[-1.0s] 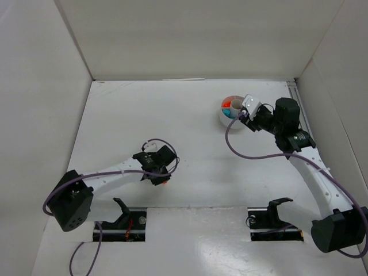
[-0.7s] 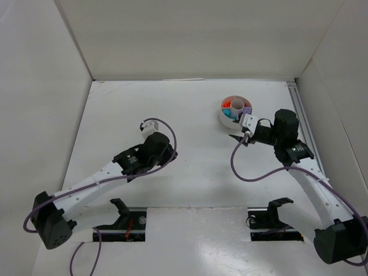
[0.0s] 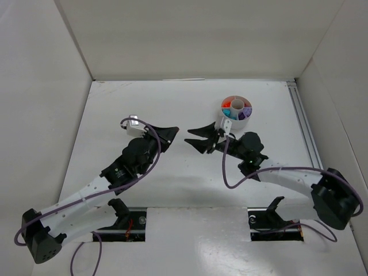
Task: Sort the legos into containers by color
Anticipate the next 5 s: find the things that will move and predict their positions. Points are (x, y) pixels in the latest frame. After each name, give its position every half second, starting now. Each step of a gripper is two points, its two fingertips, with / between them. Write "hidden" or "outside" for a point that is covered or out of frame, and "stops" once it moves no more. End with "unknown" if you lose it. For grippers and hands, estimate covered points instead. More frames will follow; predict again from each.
small orange lego: hidden hidden hidden (176, 123) (174, 121) (173, 121) hidden (205, 104) (219, 86) hidden (227, 104)
robot's left gripper: (175, 128)/(176, 127) (175, 126)/(176, 125) (174, 124)/(175, 123) (172, 122)/(173, 121) (171, 122)/(172, 121) (170, 122)/(171, 121) (168, 129)/(179, 121) (153, 115)/(168, 102) (148, 126)/(165, 115) (144, 129)/(160, 118) (144, 129)/(160, 118)
robot's right gripper: (184, 139)/(187, 131) (175, 134)/(177, 129) (175, 131)/(177, 125) (173, 127)/(175, 122) (170, 127)/(172, 121) (170, 124)/(170, 123) (172, 125)/(173, 124) (208, 108)/(209, 107) (220, 95)/(221, 94) (230, 99)/(230, 98) (227, 101)/(231, 97)

